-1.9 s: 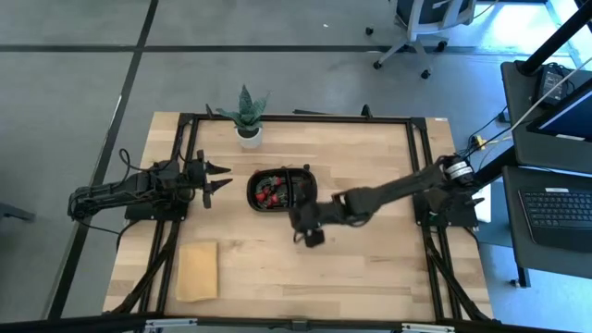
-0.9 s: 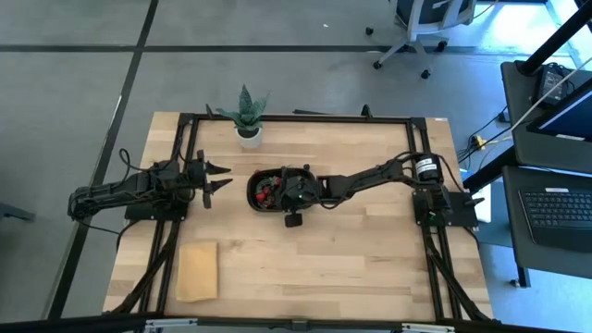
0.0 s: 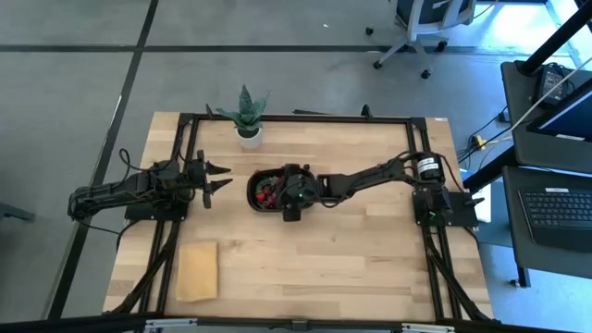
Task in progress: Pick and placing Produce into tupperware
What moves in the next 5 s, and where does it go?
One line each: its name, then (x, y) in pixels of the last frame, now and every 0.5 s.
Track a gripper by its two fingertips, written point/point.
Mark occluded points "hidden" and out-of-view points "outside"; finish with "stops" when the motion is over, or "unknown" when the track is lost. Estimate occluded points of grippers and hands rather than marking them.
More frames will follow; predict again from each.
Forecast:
robot's left gripper: (231, 171)/(233, 179) (231, 170)/(233, 179) (228, 160)/(231, 168) stops
robot's right gripper: (273, 196)/(274, 184) (291, 157)/(290, 144) (296, 144)/(297, 132) (302, 137)/(305, 127) (298, 158)/(299, 148) (296, 167)/(296, 157) (294, 173)/(294, 162) (296, 178)/(295, 167) (296, 174)/(296, 170) (296, 173)/(296, 173) (299, 175)/(299, 175)

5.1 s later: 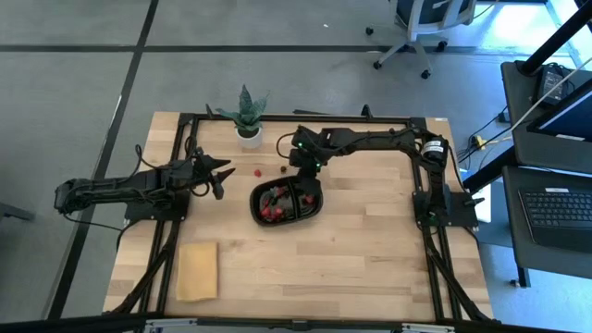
black divided container: (287, 201) (275, 211) (274, 215) (274, 220) (274, 224) stops
red strawberry: (309, 199) (299, 214) (298, 218) (298, 222) (297, 226) (298, 225) hidden hidden hidden (299, 224) (299, 224)
robot's right gripper: (297, 178)/(297, 178) (289, 192)/(289, 192) (289, 203)/(289, 203) (292, 206)/(292, 205) (292, 208)/(293, 206) (292, 208)/(292, 206) (292, 208)/(292, 206) (292, 212)/(293, 205) (290, 215)/(292, 202) (290, 215)/(293, 202) (290, 192)/(294, 178)

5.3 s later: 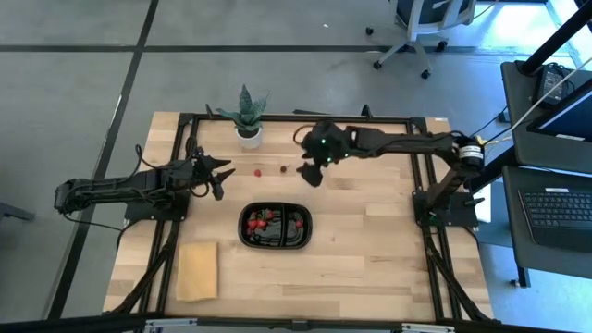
robot's right gripper: (297, 171)/(302, 159) (304, 167)/(312, 158) (305, 168)/(313, 158) (303, 169)/(311, 159) (302, 170)/(311, 160) (302, 171)/(311, 161) (304, 172)/(311, 164) (306, 171)/(309, 168) (308, 170)/(308, 169) (304, 168)/(304, 167) (289, 161)/(290, 158)

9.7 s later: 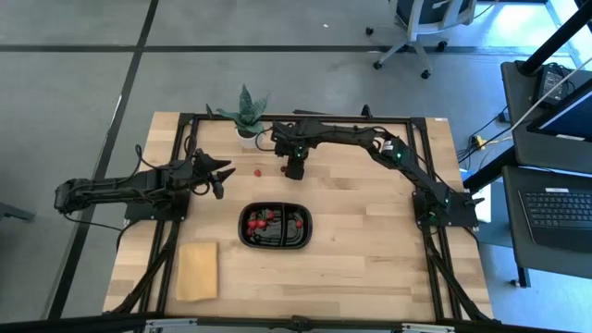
robot's right gripper: (296, 165)/(297, 160) (296, 158)/(297, 154) (290, 189)/(291, 184) (295, 217)/(297, 212) (290, 218)/(293, 213) (291, 221)/(294, 216) (291, 222)/(294, 216) (291, 225)/(295, 215) (285, 196)/(288, 184) (279, 178)/(278, 166) (282, 179)/(281, 167)

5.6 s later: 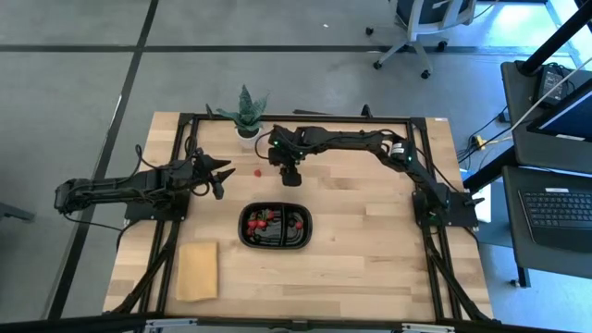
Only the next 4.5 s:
robot's right gripper: (280, 174)/(279, 163) (280, 173)/(279, 163) (283, 175)/(283, 165) (283, 172)/(283, 168) (284, 172)/(284, 169) (267, 193)/(267, 189) (264, 207)/(264, 203) (262, 216)/(262, 212) stops

